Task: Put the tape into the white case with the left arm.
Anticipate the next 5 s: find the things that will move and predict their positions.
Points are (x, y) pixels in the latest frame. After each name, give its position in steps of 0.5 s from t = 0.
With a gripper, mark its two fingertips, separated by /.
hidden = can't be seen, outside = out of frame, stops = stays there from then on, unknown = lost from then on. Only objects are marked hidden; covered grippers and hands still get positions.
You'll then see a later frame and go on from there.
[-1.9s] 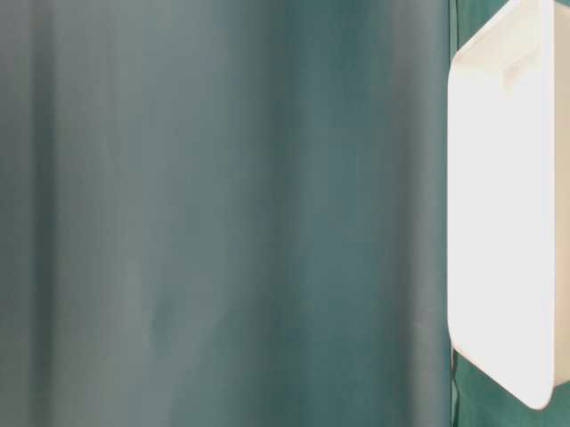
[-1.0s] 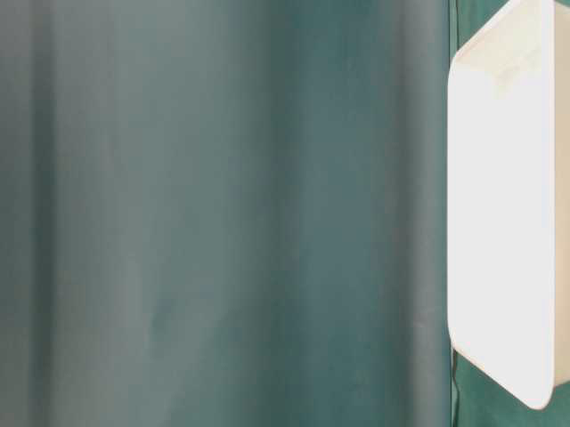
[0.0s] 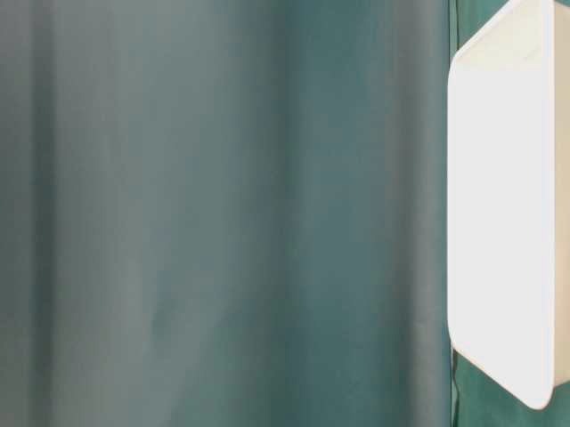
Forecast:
robot's left gripper: outside outside outside (413, 409)/outside (485, 338)/(543, 387) (543, 303)/outside outside outside outside outside outside

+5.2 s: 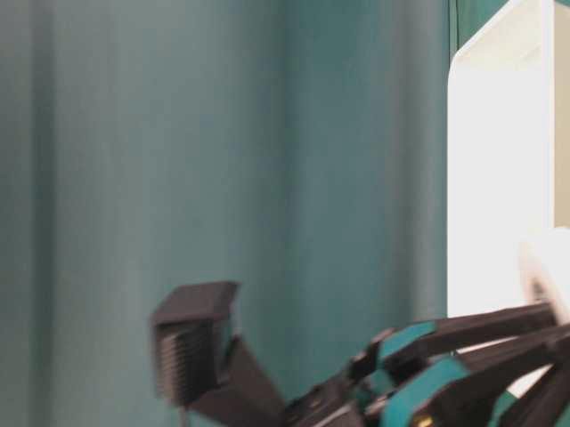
white tape roll: (558, 289) (514, 320) (482, 310) (450, 299) (454, 303) (467, 300) (486, 293) (501, 287) stops
robot's left gripper: (568, 308)/outside (504, 317)/(520, 326) (453, 308)/(463, 309) (446, 293)/(457, 293) (453, 298)/(464, 296) (452, 299)/(465, 296) (441, 296)/(480, 290) (409, 325)/(449, 334) (410, 394)/outside outside outside

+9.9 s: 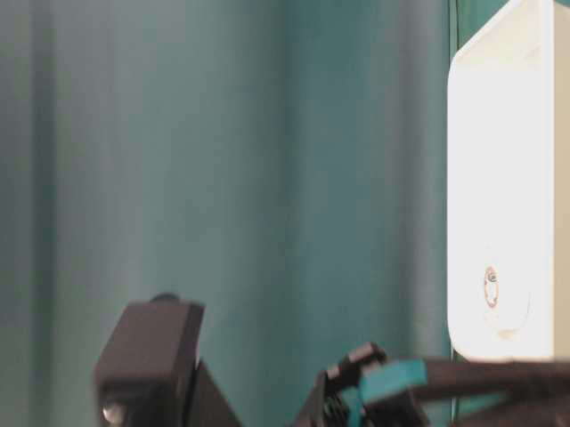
black tape roll: hidden (504, 314) (498, 297) (508, 292) (532, 291) stops
robot's left gripper: outside (465, 292)/(479, 301) (450, 275)/(462, 280) (460, 276)/(481, 284) (454, 279)/(509, 300) (429, 332)/(483, 368) outside outside outside outside outside

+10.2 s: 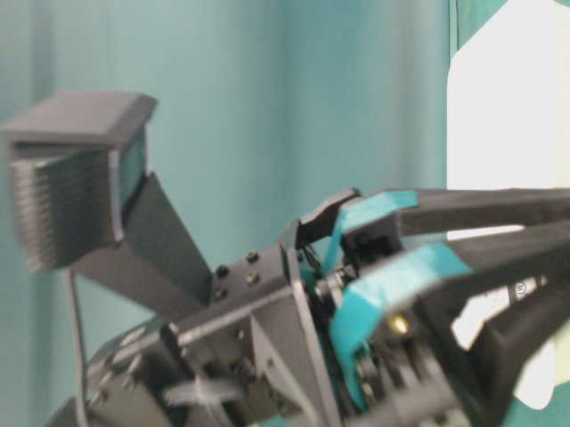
teal tape roll: hidden (520, 224) (472, 198) (480, 188) (509, 187) (533, 181) stops
robot's left gripper: outside (477, 194)/(493, 203) (421, 186)/(432, 187) (445, 186)/(457, 186) (432, 184)/(479, 184) (429, 197)/(478, 201) (408, 288)/(458, 315) (411, 397)/outside outside outside outside

